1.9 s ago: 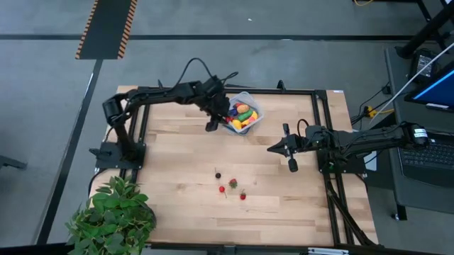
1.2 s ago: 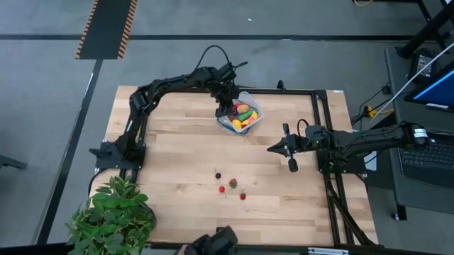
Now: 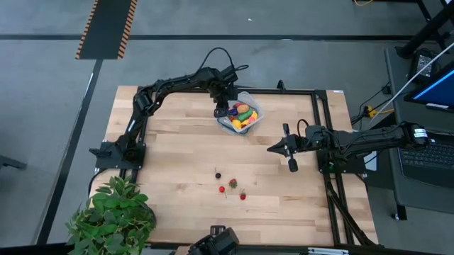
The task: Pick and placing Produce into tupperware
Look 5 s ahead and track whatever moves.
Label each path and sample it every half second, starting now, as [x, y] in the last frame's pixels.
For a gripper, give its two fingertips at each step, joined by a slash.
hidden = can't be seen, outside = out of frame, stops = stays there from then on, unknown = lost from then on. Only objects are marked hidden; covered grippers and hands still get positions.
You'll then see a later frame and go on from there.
robot's left gripper: [228, 108]/[227, 111] [228, 108]/[227, 112] [227, 107]/[226, 112] [228, 108]/[228, 112] [229, 126]/[229, 131] [206, 138]/[206, 144] [201, 148]/[200, 154] stops
robot's right gripper: [267, 150]/[267, 150] [267, 150]/[267, 150] [267, 150]/[267, 150] [267, 150]/[267, 150] [268, 154]/[268, 154] [267, 156]/[267, 156] [265, 163]/[265, 163] [254, 180]/[253, 180] [251, 189]/[251, 188] [247, 200]/[247, 200] [244, 199]/[244, 198]

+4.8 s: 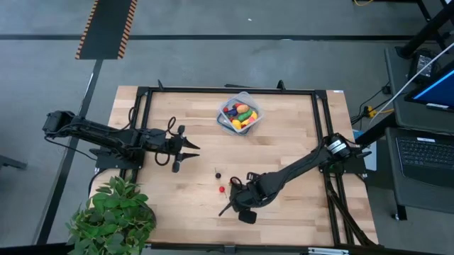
robot's right gripper: [245, 201]/[245, 201] [242, 195]/[242, 195] [243, 203]/[245, 196] [243, 203]/[247, 192] [242, 202]/[246, 192] [241, 202]/[246, 192] [242, 199]/[244, 193] [242, 198]/[244, 194] [241, 189]/[243, 184] [250, 184]/[253, 179] [245, 186]/[247, 181]

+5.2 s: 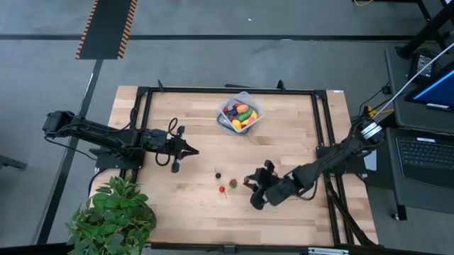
red toy strawberry: [247, 181] [250, 172] [254, 164] [256, 147] [256, 129] [251, 120] hidden hidden hidden hidden hidden
robot's right gripper: [244, 184]/[246, 179] [248, 178]/[247, 173] [253, 168]/[253, 163] [251, 149]/[252, 143] [257, 128]/[260, 124] [247, 120]/[250, 116] [251, 111]/[253, 107] [250, 111]/[251, 107] stops

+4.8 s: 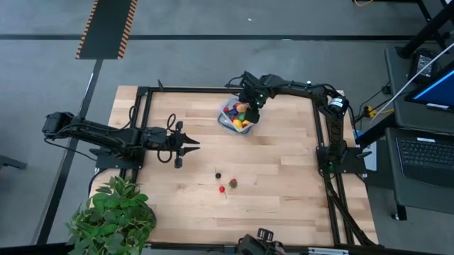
robot's left gripper: [200, 144]/[200, 148] [200, 144]/[200, 148] [200, 145]/[200, 147] [201, 146]/[201, 147] [201, 148]/[201, 148] [202, 153]/[202, 154] [213, 157]/[213, 159] [217, 163]/[215, 170] [218, 173]/[216, 180] stops
robot's right gripper: [249, 115]/[251, 108] [246, 106]/[246, 106] [243, 115]/[243, 115] [248, 136]/[248, 136] [261, 147]/[261, 147] [270, 146]/[270, 146] [270, 148]/[270, 147] stops

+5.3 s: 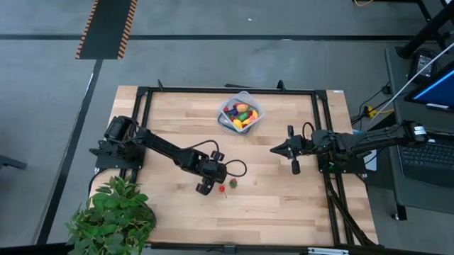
dark toy cherry: hidden hidden hidden hidden hidden [193, 154] [191, 155] [188, 156] [190, 147] [198, 138] [218, 131]
robot's left gripper: [221, 174]/[218, 179] [220, 176]/[218, 181] [220, 176]/[218, 180] [211, 166]/[210, 170] [198, 153]/[198, 157] [197, 153]/[196, 158] [195, 153]/[194, 158] [191, 156]/[190, 160] [193, 145]/[193, 149] [199, 137]/[200, 141] [222, 130]/[222, 134]

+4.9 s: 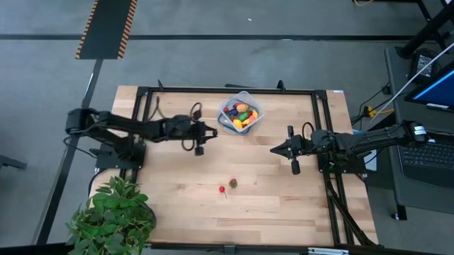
dark toy cherry: [215, 133] [228, 124] hidden hidden hidden hidden hidden [236, 115] stops
robot's left gripper: [217, 131]/[217, 135] [233, 123]/[232, 127] [241, 118]/[240, 122] [241, 116]/[240, 120] [241, 117]/[240, 121] [244, 115]/[242, 124] [240, 129]/[236, 137] [222, 132]/[220, 142] [202, 136]/[203, 147] [194, 141]/[196, 152] [194, 145]/[195, 157]
robot's right gripper: [270, 151]/[270, 151] [270, 151]/[270, 151] [270, 151]/[270, 151] [270, 151]/[270, 151] [270, 151]/[270, 151] [271, 152]/[271, 151] [271, 152]/[271, 151] [269, 158]/[269, 157] [252, 170]/[252, 170] [243, 182]/[243, 181] [243, 182]/[242, 181]

